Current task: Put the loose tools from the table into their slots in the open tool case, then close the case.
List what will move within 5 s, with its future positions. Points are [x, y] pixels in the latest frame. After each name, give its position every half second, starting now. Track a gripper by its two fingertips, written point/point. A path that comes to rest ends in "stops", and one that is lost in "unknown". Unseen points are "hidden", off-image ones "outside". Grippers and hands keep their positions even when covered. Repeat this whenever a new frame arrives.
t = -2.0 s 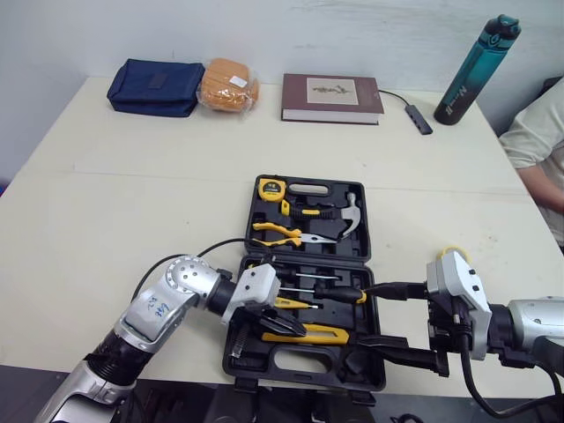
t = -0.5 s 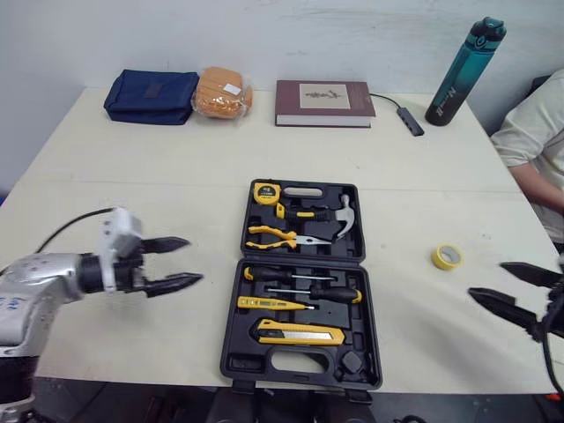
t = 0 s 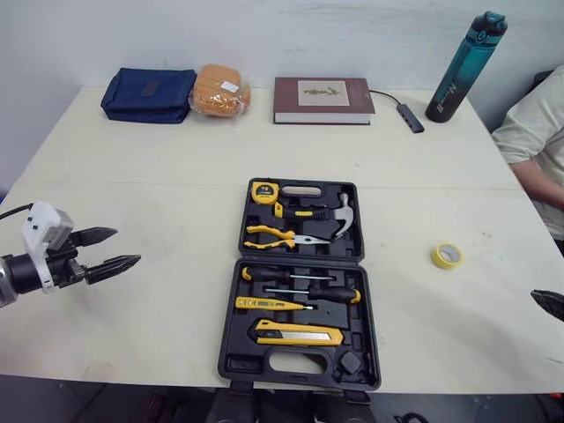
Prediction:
yellow tape roll: [447, 256] [447, 256] [447, 256] [447, 256] [444, 256] [401, 293] [358, 334] [356, 356] [357, 360] stops
left gripper: [118, 231]/[141, 257] [237, 203]/[245, 250] [298, 196]/[298, 253] [307, 197]/[307, 255] [312, 199]/[310, 256] [305, 246]/[294, 307] [297, 293]/[278, 357] stops
right gripper: [562, 264]/[530, 293] [489, 237]/[476, 265] [456, 243]/[457, 262] [450, 250]/[452, 271] [443, 257]/[442, 271] [403, 295]/[401, 308] [362, 338]/[361, 354] [358, 357]/[360, 376] [349, 354]/[354, 375] [342, 360]/[342, 370] [342, 364]/[341, 373]

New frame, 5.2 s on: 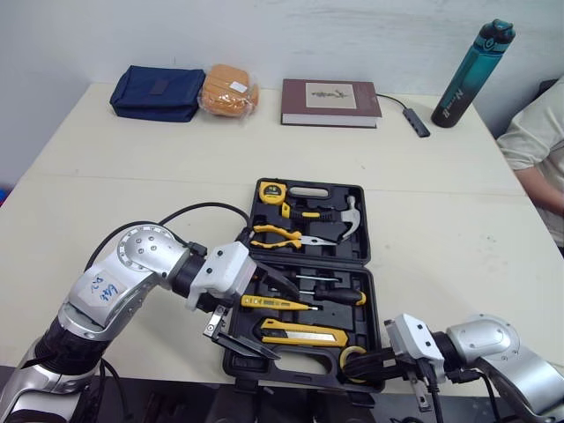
yellow tape roll: [356, 364] [356, 364] [357, 363] [357, 363] [357, 345] [357, 341] [357, 341] [357, 341] [357, 341] [357, 340] [355, 310]
black plastic tool case: [302, 283] [302, 283] [302, 283] [302, 283] [305, 271] [306, 269] [306, 269] [306, 269] [306, 269] [306, 267] [308, 231]
left gripper: [300, 293]/[281, 358] [256, 275]/[247, 310] [212, 256]/[213, 262] [246, 256]/[245, 261] [247, 247]/[246, 253] [221, 210]/[239, 222] [248, 216]/[250, 223] [256, 219]/[252, 224] [258, 219]/[254, 224] [259, 218]/[255, 223] [255, 191]/[252, 198]
right gripper: [344, 365]/[343, 373] [366, 319]/[365, 326] [388, 274]/[388, 278] [361, 263]/[362, 269] [359, 252]/[360, 257] [376, 214]/[360, 231] [350, 220]/[348, 230] [349, 223]/[350, 229] [353, 221]/[355, 227] [356, 219]/[358, 225] [363, 196]/[365, 203]

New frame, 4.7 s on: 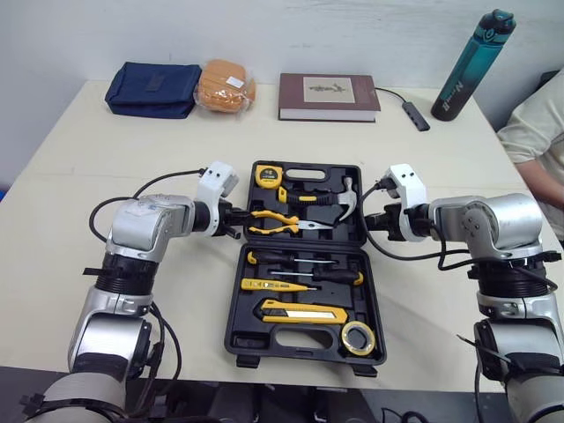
yellow tape roll: [358, 338] [352, 292] [347, 302] [347, 307] hidden hidden hidden hidden hidden hidden hidden
black plastic tool case: [306, 265] [309, 208] [313, 219] [306, 269] [306, 272] [308, 271] [312, 268] [321, 265] [325, 272] stops
left gripper: [257, 216]/[254, 221] [254, 174]/[251, 182] [244, 182]/[248, 200] [174, 219]/[200, 247] [188, 220]/[199, 234] [238, 205]/[237, 208] [264, 207]/[264, 212] [256, 231]/[255, 236] [268, 226]/[267, 229] [364, 219]/[363, 223] [380, 244]/[377, 248]
right gripper: [359, 219]/[360, 225] [367, 182]/[368, 189] [377, 198]/[371, 208] [408, 278]/[400, 304] [395, 341]/[395, 354] [356, 346]/[356, 352] [352, 332]/[352, 338] [368, 295]/[368, 300] [392, 287]/[392, 292] [403, 275]/[404, 279] [402, 275]/[402, 278]

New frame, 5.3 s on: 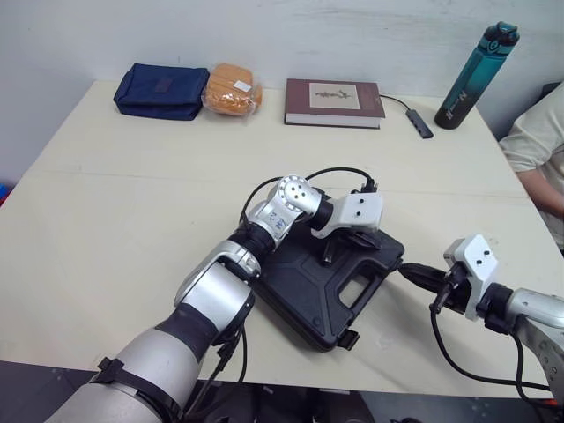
left gripper: [382, 246]/[379, 249] [369, 245]/[366, 248] [356, 243]/[353, 247] [367, 246]/[364, 249] [381, 246]/[378, 249] [369, 245]/[367, 249] [326, 319]/[323, 324] [338, 323]/[335, 328] [299, 294]/[295, 312] [260, 264]/[255, 296] [228, 240]/[223, 284]
right gripper: [398, 266]/[398, 271] [400, 267]/[400, 271] [402, 267]/[402, 271] [395, 263]/[395, 268] [392, 265]/[392, 270] [395, 273]/[395, 278] [360, 347]/[360, 352] [356, 351]/[356, 356] [392, 323]/[388, 342] [428, 295]/[420, 328] [457, 272]/[445, 317]

